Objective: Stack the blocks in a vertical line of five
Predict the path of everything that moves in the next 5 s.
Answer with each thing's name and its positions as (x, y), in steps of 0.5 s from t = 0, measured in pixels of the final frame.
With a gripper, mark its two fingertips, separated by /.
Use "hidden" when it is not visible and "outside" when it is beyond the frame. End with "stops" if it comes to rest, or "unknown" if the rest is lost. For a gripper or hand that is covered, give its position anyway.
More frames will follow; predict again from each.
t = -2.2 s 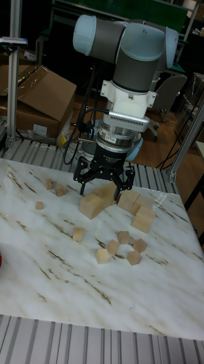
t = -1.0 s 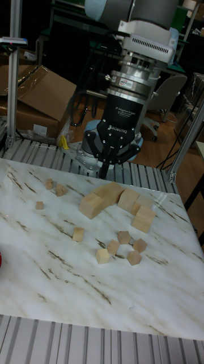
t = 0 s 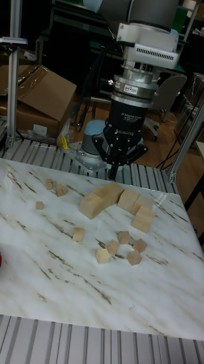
black two-finger gripper: (111, 179)/(113, 180) (115, 183)/(118, 183) (117, 185)/(120, 185) (117, 185)/(120, 186) (116, 185)/(119, 185) (115, 184)/(118, 184) (113, 183)/(116, 183) (115, 182)/(118, 183) (113, 190)/(116, 191) (108, 205)/(111, 205) (103, 219)/(106, 219)

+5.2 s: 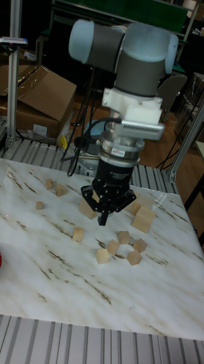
black two-finger gripper: (101, 225)/(104, 225) (94, 223)/(96, 224) (92, 224)/(95, 224) (92, 225)/(94, 226) (91, 225)/(93, 226) (87, 221)/(90, 222) (84, 220)/(86, 220) (82, 226)/(84, 226) (80, 227)/(83, 227) (79, 228)/(82, 227) (71, 230)/(77, 226)

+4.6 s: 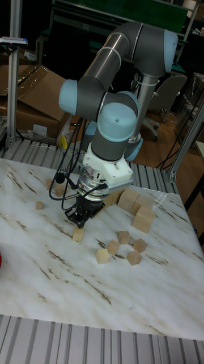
black two-finger gripper: (79, 228)/(81, 227) (69, 231)/(75, 226) (65, 233)/(72, 225) (63, 235)/(70, 225) (66, 238)/(72, 227) (70, 242)/(76, 229) (73, 244)/(78, 231) (74, 243)/(79, 230) (76, 243)/(81, 230) (76, 240)/(81, 228) (75, 237)/(80, 224)

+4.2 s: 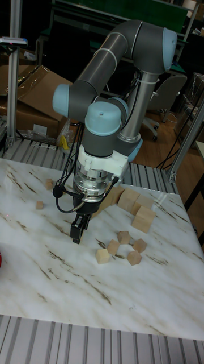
light wooden cube: (78, 234) (78, 234) (78, 234) (78, 235) (78, 236) (77, 236) (76, 237) (74, 239) (69, 243) (73, 247) (71, 250)
black two-finger gripper: (76, 242)/(81, 229) (75, 239)/(81, 226) (74, 236)/(80, 223) (74, 235)/(80, 223) (74, 240)/(79, 229) (75, 243)/(79, 233) (74, 244)/(78, 235) (72, 246)/(76, 237) (67, 250)/(72, 241) (70, 254)/(77, 246) (65, 256)/(76, 251)

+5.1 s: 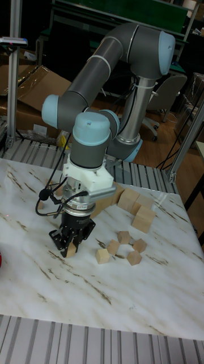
light wooden cube: (70, 250) (71, 252) (71, 254) (72, 255) (73, 255) (73, 255) (73, 254) (73, 253) (73, 252) (74, 252) (77, 252)
black two-finger gripper: (64, 257)/(75, 251) (65, 257)/(76, 255) (65, 258)/(77, 258) (65, 259)/(78, 261) (66, 259)/(79, 261) (66, 260)/(79, 261) (66, 259)/(79, 260) (65, 257)/(80, 258) (65, 256)/(81, 256) (66, 254)/(82, 255) (74, 252)/(90, 253)

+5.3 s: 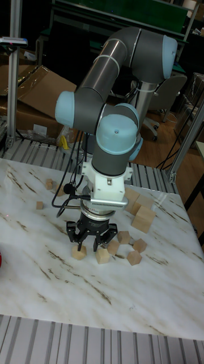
light wooden cube: (79, 252) (75, 253) (72, 253) stops
black two-finger gripper: (79, 251)/(95, 251) (79, 251)/(95, 252) (81, 251)/(98, 252) (87, 249)/(103, 250) (92, 248)/(109, 249) (95, 247)/(112, 248) (94, 249)/(111, 248) (94, 249)/(110, 248) (92, 247)/(109, 247) (91, 246)/(108, 247) (91, 248)/(109, 249)

